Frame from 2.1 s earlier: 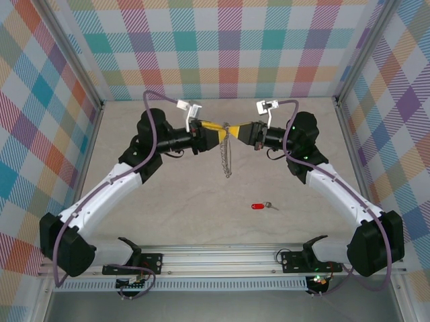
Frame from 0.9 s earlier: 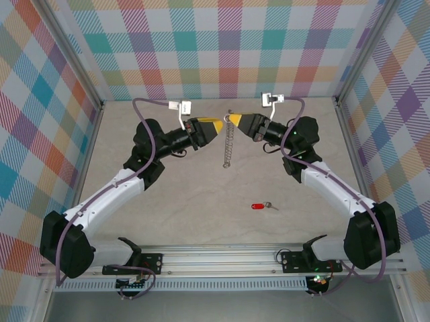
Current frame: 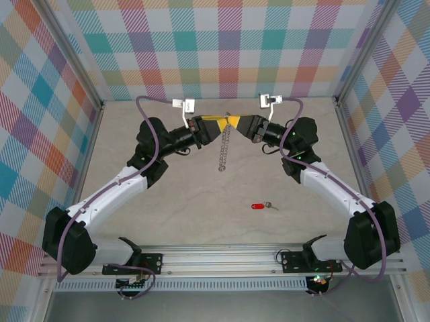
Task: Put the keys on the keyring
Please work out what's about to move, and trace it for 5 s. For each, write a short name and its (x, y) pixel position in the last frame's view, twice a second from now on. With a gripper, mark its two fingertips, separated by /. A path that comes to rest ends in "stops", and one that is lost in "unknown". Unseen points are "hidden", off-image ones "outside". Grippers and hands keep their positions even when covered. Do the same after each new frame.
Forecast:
large metal keyring with small rings: (224, 142) (226, 142) (226, 143) (226, 144) (228, 144) (234, 149) (231, 152) (231, 155) (230, 156) (221, 165) (219, 169)
robot's left gripper: (224, 119)/(226, 121) (226, 119)/(227, 120) (226, 120)/(227, 121) (225, 121)/(226, 122) (225, 122)/(225, 122) (229, 130)/(229, 130) (233, 131)/(233, 131) (234, 135)/(234, 135) (229, 137)/(229, 137) (219, 147)/(219, 147) (217, 150)/(217, 150)
robot's right gripper: (229, 119)/(229, 119) (229, 119)/(229, 119) (229, 119)/(229, 119) (228, 120)/(228, 120) (228, 120)/(228, 120) (254, 121)/(259, 123) (256, 147)/(268, 151) (252, 149)/(261, 152) (257, 158)/(265, 162) (267, 197)/(273, 201) (266, 201)/(272, 205)

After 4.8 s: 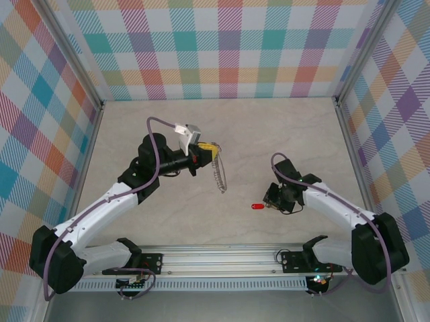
large metal keyring with small rings: (219, 168) (219, 170) (219, 170) (218, 169) (217, 170) (221, 167) (226, 165) (230, 164) (234, 163) stops
key with red tag: (264, 206) (264, 206) (264, 206) (264, 205) (264, 198) (252, 168) (245, 152) (244, 150) (243, 148) stops
robot's left gripper: (217, 149)/(217, 150) (217, 150)/(217, 151) (217, 152)/(217, 152) (217, 152)/(217, 152) (217, 152)/(217, 152) (219, 149)/(219, 149) (229, 141)/(229, 141) (235, 142)/(235, 142) stops
robot's right gripper: (267, 201)/(273, 204) (261, 200)/(268, 204) (261, 202)/(267, 205) (263, 202)/(265, 203) (265, 196)/(266, 197) (252, 156)/(253, 156) (246, 143)/(246, 143) stops

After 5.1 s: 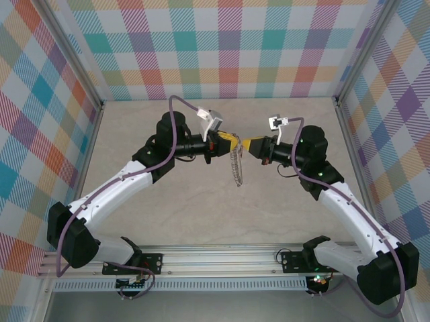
robot's left gripper: (237, 142)/(237, 142) (236, 141)/(236, 141) (237, 138)/(237, 138) (238, 134)/(238, 134) (240, 133)/(240, 133) (240, 131)/(240, 131) (240, 130)/(240, 131) (237, 130)/(239, 133) (229, 121)/(233, 130) (234, 130)/(236, 135) (237, 130)/(238, 135)
robot's right gripper: (244, 141)/(245, 141) (244, 142)/(245, 142) (241, 144)/(241, 144) (254, 140)/(257, 138) (251, 130)/(253, 129) (245, 132)/(245, 131) (243, 133)/(244, 133) (243, 135)/(243, 135) (246, 133)/(247, 133) (244, 136)/(244, 135) (244, 136)/(244, 136)

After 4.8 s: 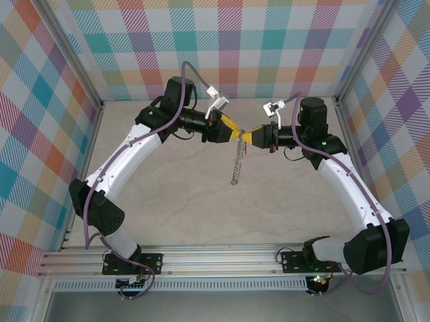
large metal keyring with small rings: (239, 157) (237, 156) (236, 154) (239, 152) (240, 151) (239, 151) (239, 152) (240, 154) (234, 153) (240, 150) (239, 148)
key with red tag: (244, 148) (244, 146) (243, 146) (243, 141) (244, 138) (245, 137) (244, 138) (242, 140) (240, 144) (241, 146) (241, 139)
robot's right gripper: (244, 137)/(244, 137) (243, 135)/(243, 134) (243, 135)/(243, 135) (248, 138)/(249, 137) (247, 134)/(248, 132) (247, 133)/(248, 132) (246, 134)/(246, 133) (246, 138)/(246, 138) (240, 142)/(240, 142) (243, 150)/(244, 148) (256, 142)/(259, 142)

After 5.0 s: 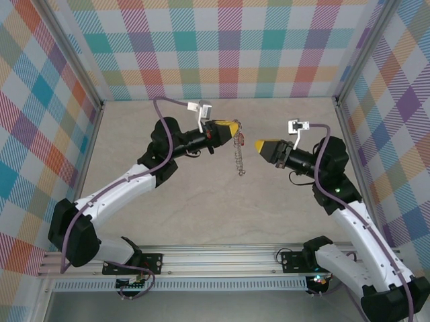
key with red tag: (241, 139) (236, 134) (236, 135) (236, 136) (237, 136) (238, 135) (242, 133) stops
robot's left gripper: (237, 126)/(237, 126) (230, 121)/(230, 121) (229, 123)/(229, 123) (230, 123)/(230, 123) (231, 122)/(231, 122) (230, 122)/(231, 122) (216, 110)/(223, 113) (226, 114)/(230, 117) (229, 116)/(232, 120) (231, 118)/(233, 120) (235, 121)/(236, 122)
robot's right gripper: (256, 143)/(259, 142) (251, 128)/(253, 128) (244, 119)/(245, 119) (236, 123)/(237, 122) (234, 123)/(235, 123) (235, 124)/(235, 123) (238, 117)/(238, 117) stops

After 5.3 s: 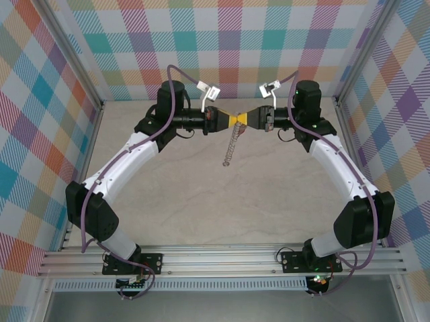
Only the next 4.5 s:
key with red tag: (241, 129) (243, 127) (242, 129) (240, 133) (236, 135) (230, 137) (236, 131) (238, 128) stops
robot's right gripper: (239, 118)/(239, 118) (248, 124)/(249, 123) (244, 125)/(244, 124) (243, 128)/(243, 128) (236, 132)/(236, 132) (231, 133)/(231, 133) (244, 140)/(245, 138) (251, 123)/(254, 122) (244, 114)/(246, 114) (239, 115)/(240, 115)

